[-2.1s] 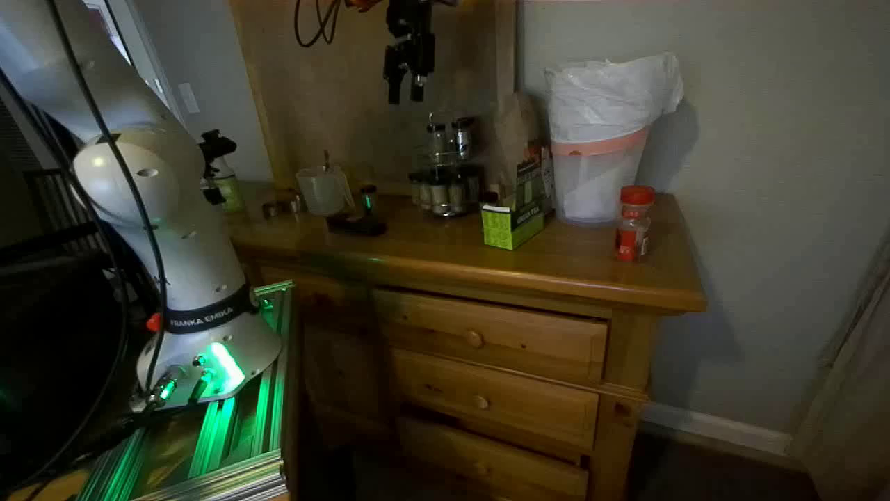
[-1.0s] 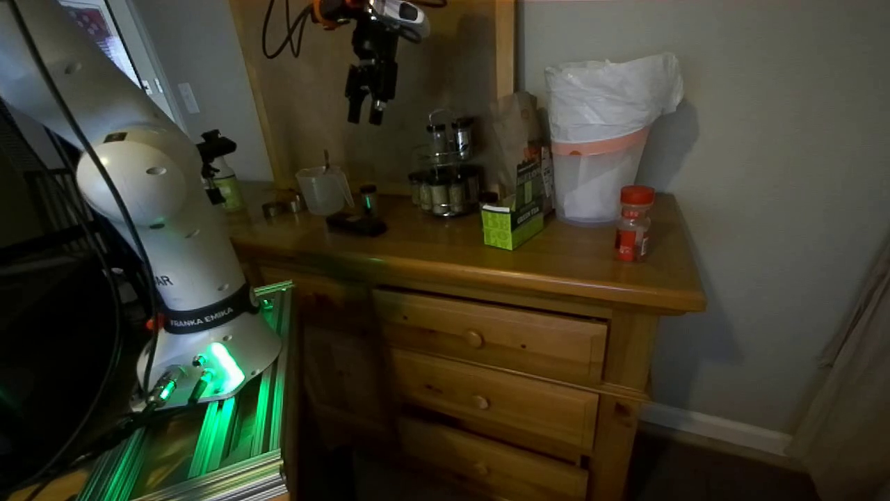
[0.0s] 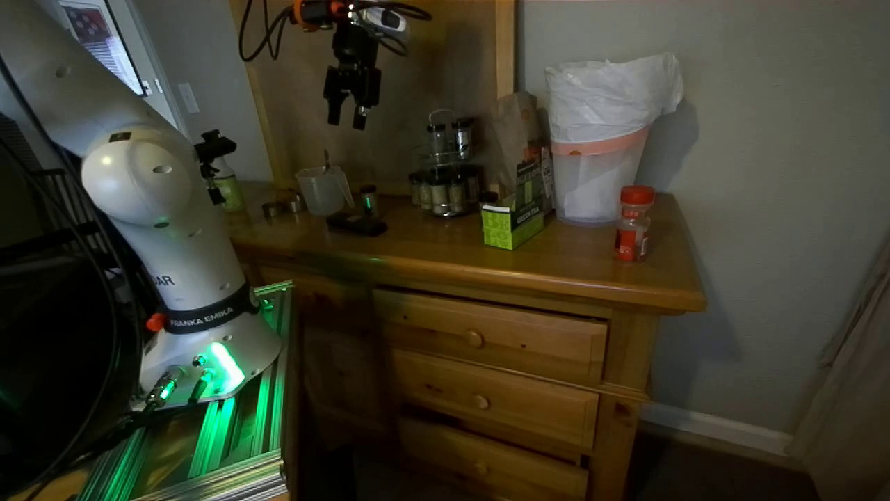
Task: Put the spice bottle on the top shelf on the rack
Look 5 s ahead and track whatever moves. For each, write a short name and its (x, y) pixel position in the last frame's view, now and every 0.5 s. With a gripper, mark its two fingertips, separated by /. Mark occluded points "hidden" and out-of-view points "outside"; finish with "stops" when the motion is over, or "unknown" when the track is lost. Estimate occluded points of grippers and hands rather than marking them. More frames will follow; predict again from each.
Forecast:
small spice bottle with black cap: (369, 200) (369, 200) (369, 200) (369, 200) (369, 200) (369, 200) (369, 200) (369, 200) (370, 200) (369, 190) (364, 157)
gripper: (360, 129)/(336, 126) (365, 142)/(334, 139) (365, 148)/(334, 148) (367, 157)/(339, 157) (375, 176)/(350, 179) (382, 187)/(358, 188) (384, 195)/(362, 193) (382, 195)/(360, 194) (377, 199)/(362, 198) (377, 193)/(364, 193) (372, 135)/(357, 138)

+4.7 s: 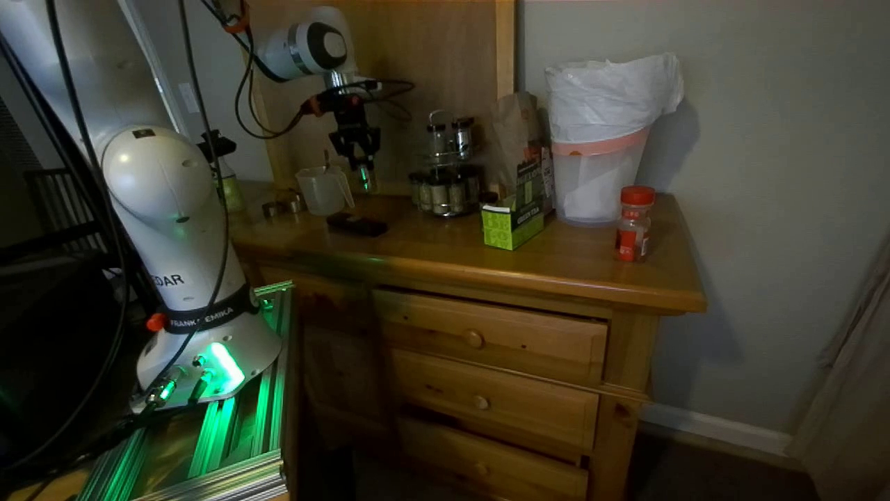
small spice bottle with black cap: (366, 175) (363, 141) (384, 131) (396, 127) (403, 129) (410, 132) (413, 135) (416, 138) stops
gripper: (372, 170)/(357, 171) (372, 132)/(357, 135) (389, 122)/(376, 125) (397, 116)/(389, 119) (393, 131)/(388, 132) (405, 125)/(399, 125) (413, 129)/(406, 129) (413, 131)/(406, 131) (416, 136)/(407, 135) (408, 121)/(393, 122) (384, 102)/(369, 109)

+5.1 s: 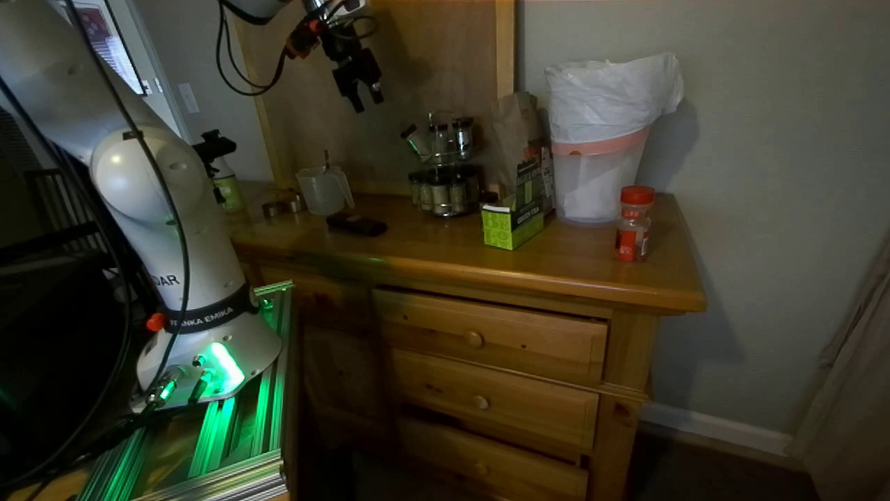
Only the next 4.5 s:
gripper: (381, 102)/(364, 111) (389, 121)/(361, 131) (401, 114)/(374, 131) (408, 109)/(382, 129) (413, 115)/(388, 138) (417, 112)/(395, 137) (422, 110)/(402, 136) (429, 108)/(409, 134) (423, 91)/(403, 114) (377, 82)/(353, 96)

